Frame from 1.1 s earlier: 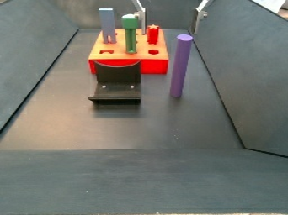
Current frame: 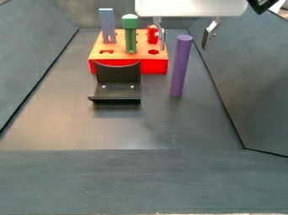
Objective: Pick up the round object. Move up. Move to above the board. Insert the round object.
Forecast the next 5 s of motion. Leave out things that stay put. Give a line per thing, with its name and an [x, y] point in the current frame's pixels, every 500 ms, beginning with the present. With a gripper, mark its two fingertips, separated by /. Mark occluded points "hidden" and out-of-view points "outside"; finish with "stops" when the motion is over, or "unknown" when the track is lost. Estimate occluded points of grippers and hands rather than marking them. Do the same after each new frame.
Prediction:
purple cylinder: [180, 66] [180, 65] [179, 64] [179, 65] [181, 56] [187, 40] [209, 21] [218, 0] [200, 0] hidden hidden
gripper: [164, 48]/[201, 48] [164, 56]/[199, 56] [173, 55]/[189, 55] [173, 55]/[189, 55] [173, 48]/[189, 48] [178, 31]/[196, 31] [204, 4]/[223, 4] outside outside outside outside

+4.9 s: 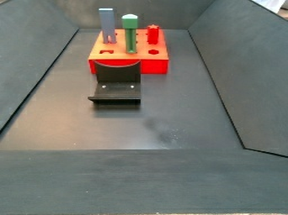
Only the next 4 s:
purple cylinder: hidden hidden hidden [144, 0] [134, 3] [128, 10] [130, 16] [133, 21] [134, 24]
gripper: outside outside outside outside outside outside [124, 4]/[135, 6] [129, 9]/[141, 10] [128, 21]/[139, 23]

